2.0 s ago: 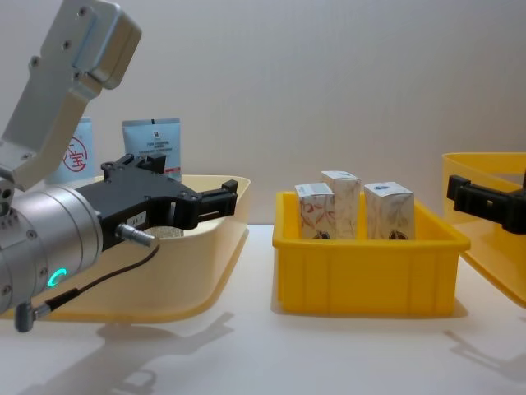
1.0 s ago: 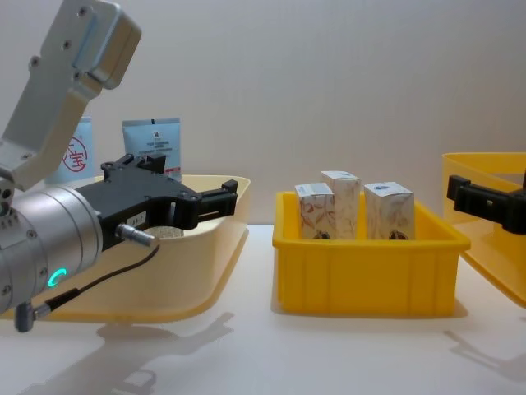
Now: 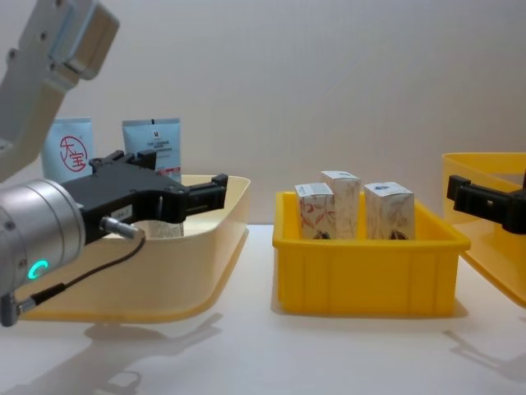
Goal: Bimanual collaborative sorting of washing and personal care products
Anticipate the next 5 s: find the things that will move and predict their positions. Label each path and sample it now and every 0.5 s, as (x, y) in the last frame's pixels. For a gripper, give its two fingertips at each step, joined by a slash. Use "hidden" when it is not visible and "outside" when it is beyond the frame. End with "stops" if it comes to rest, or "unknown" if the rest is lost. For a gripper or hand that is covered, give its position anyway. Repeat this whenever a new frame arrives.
light blue and white facial cleanser tube with small print: (156, 198) (156, 198) (156, 198) (156, 198) (156, 198) (156, 198) (157, 198) (157, 198) (157, 198) (158, 198) (155, 164)
left gripper: (221, 190)/(149, 164) (186, 179)/(112, 157) (157, 182)/(84, 165) (157, 186)/(87, 174) (170, 188)/(103, 181) (181, 191)/(118, 186) (184, 192)/(125, 186) (188, 192)/(133, 187) (183, 192)/(143, 189) (178, 192)/(155, 190) (175, 156)/(151, 156)

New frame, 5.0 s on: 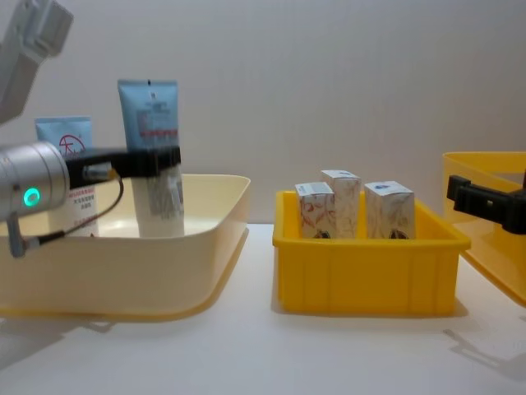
light blue and white facial cleanser tube with small print: (155, 164) (160, 81) (213, 39) (294, 43) (362, 60) (384, 67) (390, 69) stops
left gripper: (175, 156)/(151, 156) (181, 70)/(156, 74) (234, 22)/(209, 30) (318, 26)/(293, 33) (391, 42)/(367, 49) (415, 48)/(392, 53) (422, 49)/(399, 55) stops
right gripper: (455, 188)/(524, 179) (455, 188)/(524, 179) (455, 188)/(524, 179) (455, 188)/(524, 179) (455, 188)/(524, 179) (451, 179)/(524, 171) (472, 165)/(524, 160) (501, 136)/(524, 134) (470, 125)/(515, 121) (414, 147)/(472, 136) (367, 152)/(429, 139)

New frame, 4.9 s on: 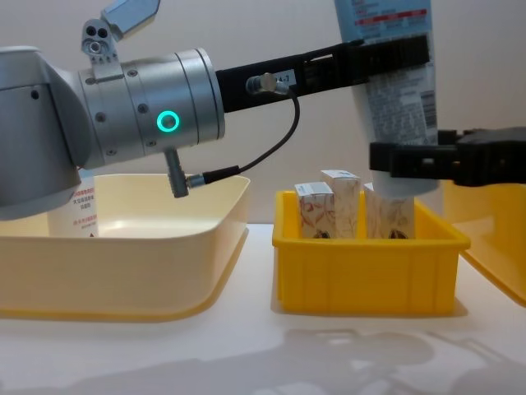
light blue and white facial cleanser tube with small print: (393, 69) (390, 70) (387, 71) (385, 70) (382, 68) (400, 64) (418, 60) (477, 40) (524, 21) hidden hidden
left gripper: (426, 49)/(403, 55) (425, 49)/(402, 55) (422, 49)/(399, 54) (422, 48)/(399, 54) (437, 47)/(386, 56) (442, 46)/(374, 55) (446, 45)/(361, 54) stops
right gripper: (375, 156)/(436, 142) (337, 136)/(403, 126) (321, 122)/(367, 116) (321, 118)/(349, 114) (321, 115)/(345, 111) (340, 111)/(365, 107) (360, 106)/(385, 102) (420, 88)/(443, 85) (483, 72)/(505, 71) outside outside

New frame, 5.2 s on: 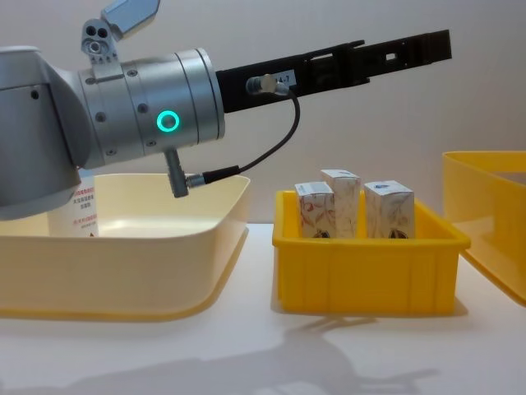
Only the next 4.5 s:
left gripper: (447, 45)/(358, 54) (447, 45)/(358, 54) (447, 45)/(358, 54) (447, 45)/(358, 54) (447, 45)/(358, 54) (447, 45)/(358, 54) (434, 62)/(352, 68) (413, 89)/(342, 92) (363, 134)/(296, 125) (309, 169)/(241, 150)
right gripper: outside outside outside outside outside outside outside (515, 119)/(524, 120) (477, 163)/(524, 157) (456, 186)/(524, 178)

